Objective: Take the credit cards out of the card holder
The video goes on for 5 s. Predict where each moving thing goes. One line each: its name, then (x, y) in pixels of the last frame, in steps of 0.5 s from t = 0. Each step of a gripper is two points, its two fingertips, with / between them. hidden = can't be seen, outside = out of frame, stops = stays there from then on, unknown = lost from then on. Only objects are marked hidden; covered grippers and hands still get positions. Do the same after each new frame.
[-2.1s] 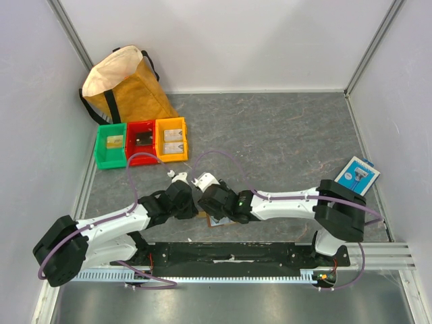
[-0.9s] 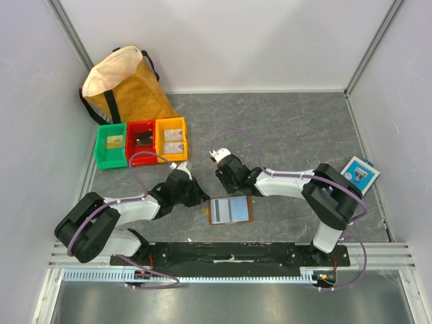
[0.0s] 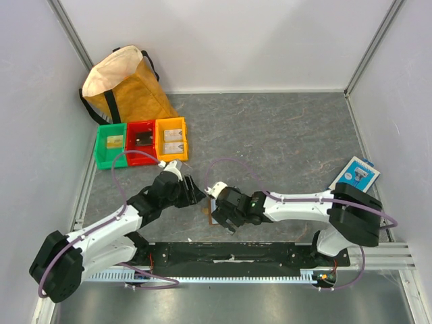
brown card holder: (230, 210) (229, 201) (231, 193) (233, 186) (232, 186) (233, 185) (234, 183) (232, 187) (228, 191) stops
robot's left gripper: (194, 198)/(204, 195) (197, 202)/(206, 200) (201, 194)/(210, 192) (207, 188)/(215, 187) (211, 194)/(216, 193) (214, 196)/(214, 196) (214, 197)/(214, 197) (211, 202)/(211, 202) (202, 200)/(205, 199) (205, 180)/(217, 179) (223, 184)/(230, 183)
robot's right gripper: (228, 225)/(241, 209) (222, 211)/(233, 196) (232, 206)/(243, 190) (246, 193)/(262, 182) (233, 192)/(246, 181) (228, 199)/(239, 188) (231, 193)/(240, 184) (236, 182)/(243, 176) (240, 177)/(246, 174) (242, 183)/(244, 182) (241, 188)/(242, 188)

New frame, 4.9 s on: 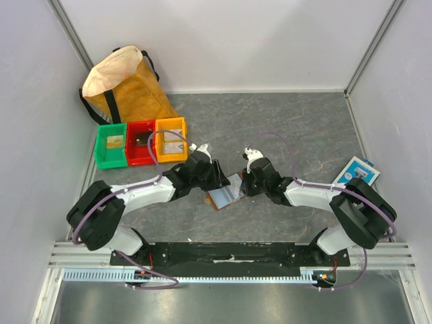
silver credit card: (235, 187) (235, 187) (236, 186) (238, 188) (239, 190) (238, 191) (236, 192) (235, 192) (230, 194) (221, 199) (220, 200)
robot's left gripper: (222, 184)/(229, 183) (227, 187)/(233, 185) (230, 187)/(233, 185) (233, 187)/(233, 187) (233, 189)/(233, 189) (231, 191)/(231, 191) (228, 194)/(229, 194) (229, 193)/(230, 193) (226, 195)/(226, 195) (216, 201)/(216, 201) (214, 202)/(214, 202)

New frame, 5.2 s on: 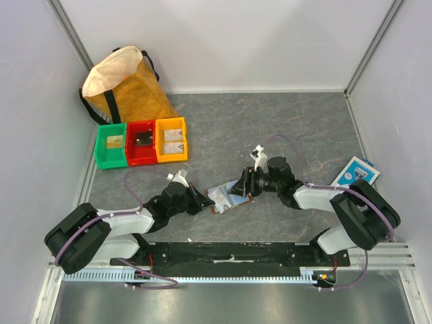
silver credit card: (219, 200) (219, 200) (218, 198) (218, 196) (218, 194) (213, 183) (212, 177) (216, 178) (221, 181) (225, 184) (225, 187)
robot's left gripper: (214, 202)/(214, 202) (214, 201)/(214, 201) (215, 200)/(215, 200) (215, 200)/(217, 199) (216, 196)/(216, 196) (209, 182)/(209, 182) (209, 177)/(209, 177) (200, 172)/(210, 172) (209, 162)/(220, 175) (214, 168)/(221, 184) (220, 176)/(222, 186)
robot's right gripper: (228, 192)/(236, 190) (222, 199)/(229, 198) (222, 201)/(228, 199) (223, 202)/(226, 201) (222, 198)/(227, 197) (221, 186)/(228, 184) (219, 183)/(219, 183) (226, 180)/(226, 180) (235, 186)/(235, 186) (235, 188)/(235, 188) (235, 190)/(235, 190)

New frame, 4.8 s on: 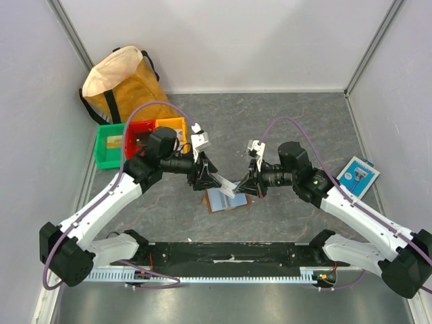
silver credit card: (225, 186) (221, 183) (208, 165) (177, 142) (171, 135) (172, 133) (172, 134) hidden hidden (172, 135) (172, 135)
robot's left gripper: (218, 172)/(221, 185) (220, 179)/(220, 179) (207, 165)/(207, 165) (168, 137)/(168, 137) (165, 130)/(165, 130) (173, 127)/(173, 127) (165, 123)/(171, 122) (173, 115)/(183, 115) (195, 186)/(207, 188) (201, 194)/(208, 194) (201, 204)/(201, 204)
robot's right gripper: (235, 190)/(235, 190) (235, 190)/(235, 190) (233, 188)/(241, 175) (236, 183)/(249, 170) (236, 183)/(250, 169) (236, 182)/(250, 169) (237, 181)/(251, 168) (237, 182)/(252, 171) (232, 189)/(248, 178) (226, 197)/(243, 187) (215, 206)/(230, 194)

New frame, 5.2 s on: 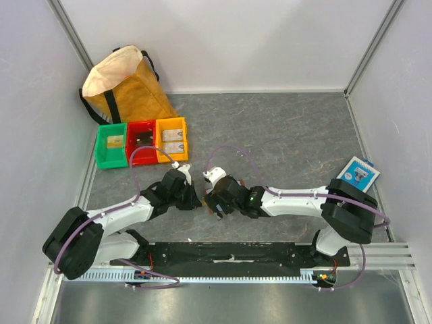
robot's left gripper: (201, 204)/(201, 204) (201, 204)/(201, 204) (200, 207)/(200, 207) (199, 209)/(199, 209) (199, 210)/(199, 210) (199, 211)/(199, 211) (200, 212)/(200, 212) (199, 214)/(199, 214) (192, 197)/(198, 197) (199, 179)/(212, 177) (212, 189)/(221, 185)
robot's right gripper: (214, 209)/(228, 196) (218, 207)/(230, 197) (228, 194)/(235, 190) (226, 192)/(240, 183) (211, 209)/(224, 195) (213, 211)/(225, 196) (217, 200)/(226, 191) (228, 182)/(235, 177) (232, 182)/(237, 178) (231, 182)/(234, 181) (232, 189)/(233, 189)

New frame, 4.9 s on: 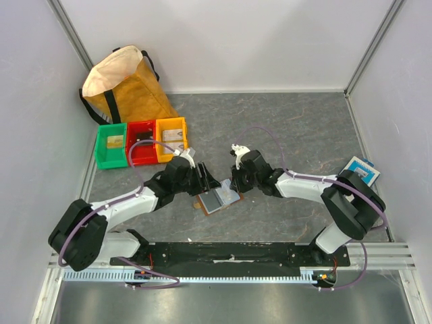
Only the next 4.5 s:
robot's left gripper: (210, 188)/(220, 185) (216, 194)/(224, 191) (217, 194)/(222, 191) (220, 195)/(222, 194) (221, 197)/(221, 197) (220, 199)/(220, 199) (220, 200)/(220, 200) (219, 199)/(219, 199) (217, 201)/(217, 201) (217, 201)/(220, 199)
robot's right gripper: (231, 187)/(232, 186) (233, 195)/(234, 194) (234, 196)/(234, 196) (234, 196)/(235, 196) (234, 196)/(235, 196) (235, 197)/(235, 197) (224, 185)/(225, 185) (230, 192)/(230, 192) stops

